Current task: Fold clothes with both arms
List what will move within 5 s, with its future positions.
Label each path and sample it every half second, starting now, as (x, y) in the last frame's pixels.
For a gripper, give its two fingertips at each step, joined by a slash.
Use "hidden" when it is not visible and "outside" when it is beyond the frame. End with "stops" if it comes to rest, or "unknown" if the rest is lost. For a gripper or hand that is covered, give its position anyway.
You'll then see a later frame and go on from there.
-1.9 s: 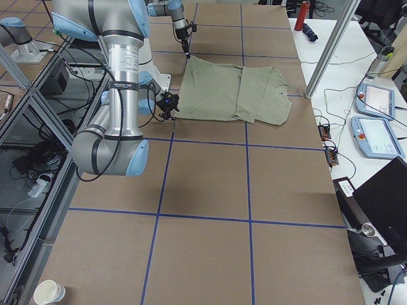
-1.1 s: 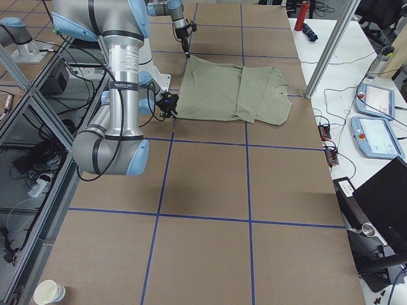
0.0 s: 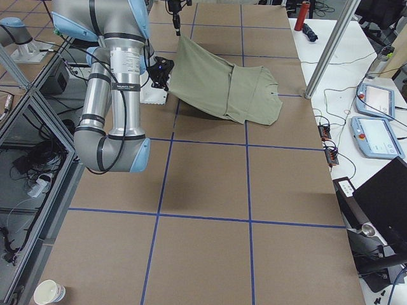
olive green shirt: (221, 86) (220, 87) (229, 92) (232, 93) (235, 94) stops
robot's left gripper: (179, 37)/(179, 37) (182, 33)/(182, 33) (217, 44)/(217, 44) (242, 43)/(242, 43) (253, 55)/(253, 55) (257, 60)/(257, 60) (257, 60)/(257, 60) (257, 61)/(257, 61) (257, 57)/(256, 62) (246, 53)/(242, 60) (230, 59)/(228, 63)
robot's right gripper: (168, 91)/(167, 91) (173, 80)/(173, 81) (203, 83)/(203, 83) (232, 91)/(232, 91) (250, 98)/(250, 98) (262, 108)/(262, 108) (264, 113)/(264, 113) (262, 114)/(261, 115) (263, 111)/(261, 118) (262, 111)/(261, 122) (260, 111)/(259, 123)

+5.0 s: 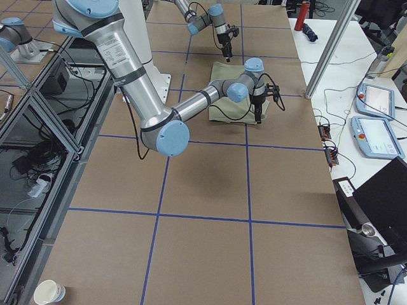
olive green shirt: (237, 93) (237, 94) (237, 94) (237, 94) (239, 91) (241, 87) (243, 84) (251, 80) (260, 76) stops
robot's left gripper: (231, 58)/(228, 63) (222, 63)/(221, 66) (220, 63)/(219, 66) (218, 66)/(217, 67) (217, 66)/(217, 67) (223, 62)/(223, 62) (247, 54)/(247, 55) (273, 53)/(273, 54) (281, 46)/(280, 48) (271, 43)/(267, 51) (267, 48)/(263, 55)
robot's right gripper: (260, 111)/(259, 123) (260, 110)/(259, 122) (260, 110)/(259, 122) (260, 110)/(259, 122) (260, 110)/(259, 122) (259, 110)/(259, 122) (259, 109)/(258, 122) (259, 108)/(259, 121) (258, 106)/(257, 118) (258, 94)/(253, 105) (256, 91)/(252, 99)

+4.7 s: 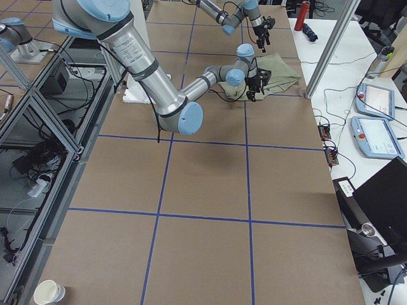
olive green shirt: (261, 76) (261, 76) (261, 77) (261, 77) (261, 77) (261, 77) (251, 83) (242, 89) (239, 90) (235, 91) (235, 91)
robot's right gripper: (258, 93)/(254, 102) (252, 93)/(248, 99) (248, 95)/(244, 101) (246, 96)/(243, 101) (246, 97)/(243, 102) (245, 98)/(245, 99) (236, 95)/(236, 95) (209, 95)/(208, 95) (204, 96)/(202, 99) (207, 88)/(206, 97) (207, 90)/(208, 97)

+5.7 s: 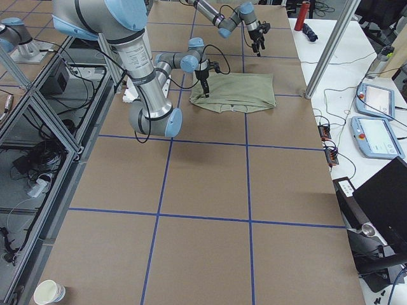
robot's left gripper: (264, 50)/(259, 57) (263, 50)/(259, 57) (263, 50)/(259, 57) (263, 50)/(259, 57) (263, 50)/(259, 57) (263, 51)/(258, 58) (263, 51)/(258, 58) (258, 51)/(254, 56) (232, 50)/(228, 54) (205, 60)/(205, 63) (201, 70)/(202, 72)
robot's right gripper: (206, 93)/(208, 98) (205, 95)/(207, 98) (205, 96)/(206, 98) (205, 97)/(205, 97) (206, 98)/(206, 98) (204, 105)/(204, 105) (201, 108)/(202, 111) (207, 90)/(207, 101) (208, 87)/(204, 101) (211, 88)/(204, 102) (212, 88)/(204, 101)

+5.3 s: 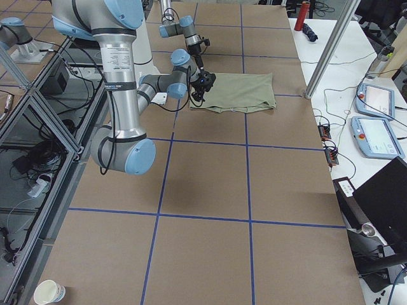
robot's right gripper: (212, 87)/(204, 101) (212, 87)/(204, 101) (211, 87)/(204, 101) (211, 87)/(204, 101) (210, 87)/(203, 101) (206, 86)/(198, 95) (201, 89)/(193, 97) (201, 93)/(194, 100) (200, 96)/(192, 103) stops

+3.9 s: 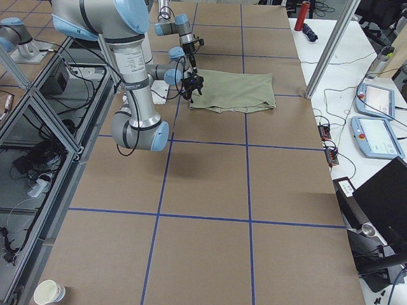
olive green shirt: (233, 91) (233, 91) (233, 91) (233, 91) (230, 90) (222, 89) (214, 88) (211, 88) (215, 89) (219, 90) (220, 90)
robot's left gripper: (196, 74)/(196, 74) (196, 74)/(196, 74) (196, 74)/(196, 74) (196, 74)/(196, 74) (196, 74)/(196, 74) (192, 65)/(192, 65) (183, 44)/(183, 44) (193, 53)/(193, 53) (216, 59)/(216, 59) (229, 65)/(229, 65) (234, 68)/(234, 68)
robot's right gripper: (201, 95)/(193, 102) (200, 96)/(192, 103) (199, 97)/(192, 103) (198, 98)/(194, 102) (197, 99)/(196, 99) (194, 88)/(194, 88) (181, 75)/(181, 75) (195, 81)/(195, 82) (216, 87)/(216, 87) (228, 89)/(228, 89) (235, 94)/(234, 94)

